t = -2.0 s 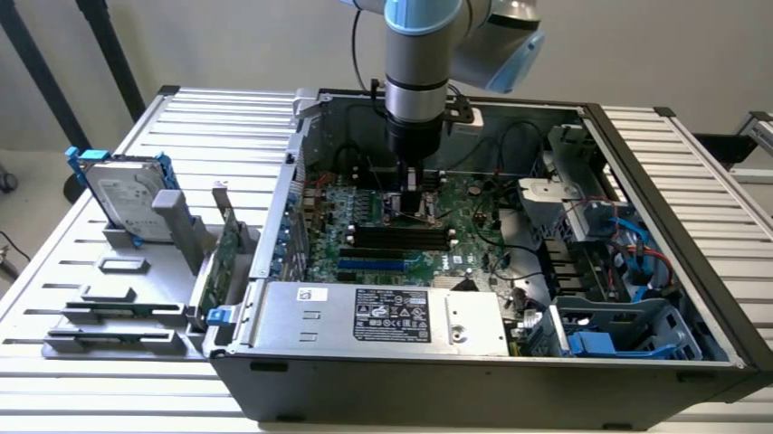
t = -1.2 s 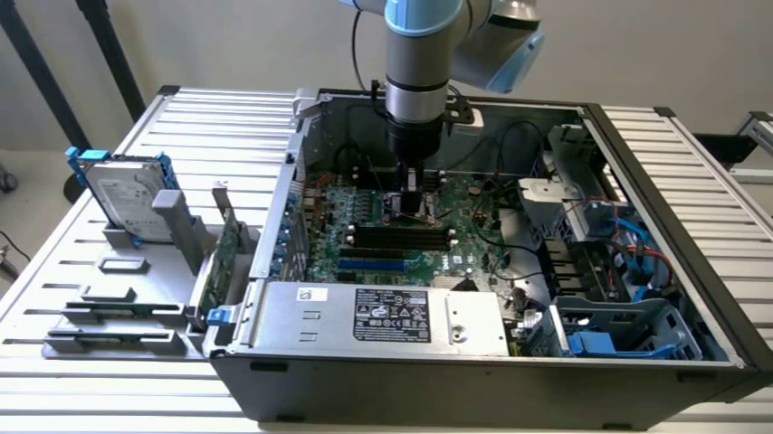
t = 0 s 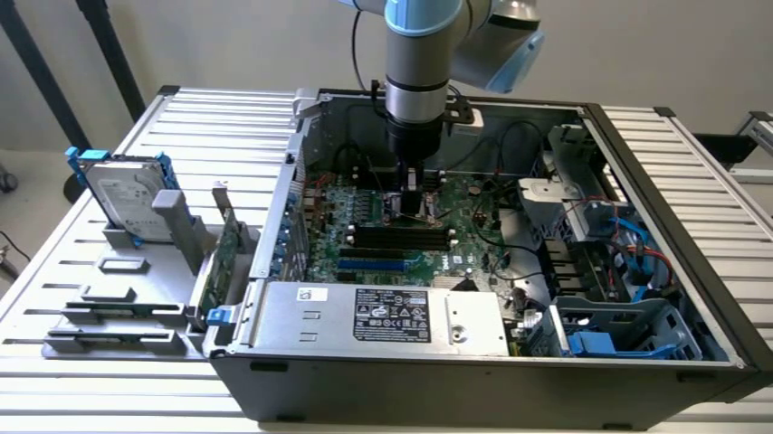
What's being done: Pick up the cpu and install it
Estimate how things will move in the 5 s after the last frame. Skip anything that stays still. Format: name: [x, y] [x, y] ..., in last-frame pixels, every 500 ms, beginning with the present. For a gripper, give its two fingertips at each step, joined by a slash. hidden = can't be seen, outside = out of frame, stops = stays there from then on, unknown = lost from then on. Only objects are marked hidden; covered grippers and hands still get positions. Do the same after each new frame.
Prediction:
gripper: [409, 223]/[408, 201] [409, 223]/[408, 201] [409, 223]/[408, 200] [409, 223]/[408, 200] [409, 222]/[408, 200] [409, 221]/[408, 199] [409, 218]/[408, 195] [408, 215]/[408, 192] [405, 210]/[404, 196] [400, 204]/[400, 199] [395, 201]/[395, 200]

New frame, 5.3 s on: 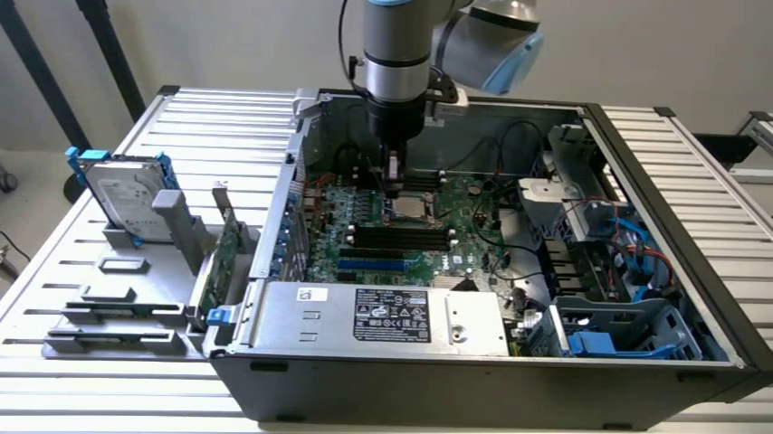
gripper: [393, 199]/[393, 199] [390, 197]/[390, 196] [388, 196]/[388, 195] [387, 196]/[387, 195] [387, 196]/[387, 195] [390, 196]/[390, 195] [404, 195]/[404, 195] [418, 194]/[418, 194] [434, 191]/[434, 191] [449, 186]/[449, 186] [465, 181]/[465, 180]

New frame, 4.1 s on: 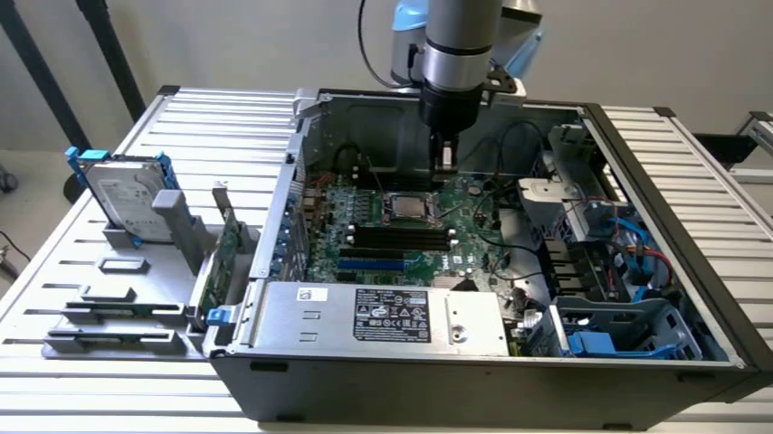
gripper: [437, 190]/[437, 190] [452, 185]/[452, 185] [469, 180]/[468, 179] [480, 179]/[480, 178] [481, 182]/[481, 182] [480, 187]/[480, 186] [479, 189]/[479, 189] [472, 189]/[472, 189] [465, 189]/[465, 188] [459, 189]/[459, 188] [451, 188]/[451, 188]

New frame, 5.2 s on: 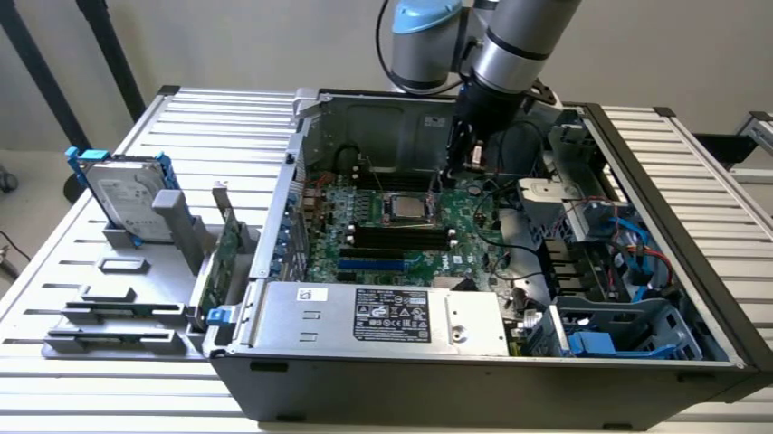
metal CPU socket retention frame: [436, 193] [432, 193] [427, 193] [423, 193] [420, 195] [417, 196] [414, 198] [412, 199] [411, 201] stops
gripper: [448, 188]/[448, 187] [440, 187]/[440, 186] [431, 186]/[431, 185] [422, 186]/[422, 185] [412, 187]/[412, 186] [403, 189]/[403, 189] [396, 195]/[396, 194] [393, 197]/[393, 197] [392, 198]/[392, 198] [390, 202]/[390, 201] [389, 206]/[389, 205]

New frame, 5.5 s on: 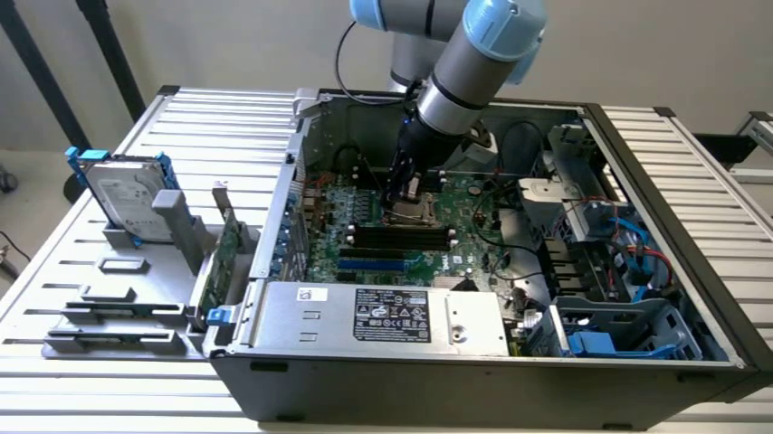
gripper: [388, 208]/[388, 208] [388, 209]/[388, 209] [388, 209]/[388, 209] [388, 204]/[388, 204] [385, 200]/[385, 199] [377, 194]/[377, 194] [366, 190]/[366, 190] [357, 189]/[357, 189] stops

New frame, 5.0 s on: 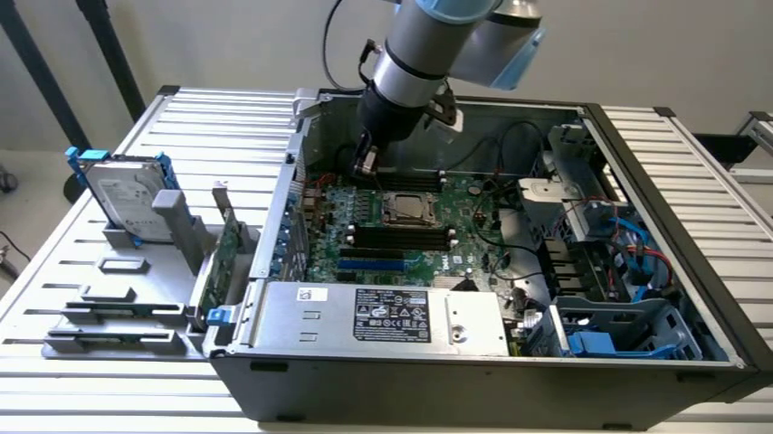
gripper: [356, 184]/[356, 184] [357, 180]/[357, 180] [358, 177]/[358, 177] [357, 176]/[357, 176] [354, 175]/[354, 175] [352, 174]/[352, 174] [351, 169]/[352, 169] [353, 167]/[353, 166] [356, 167]/[356, 167] stops

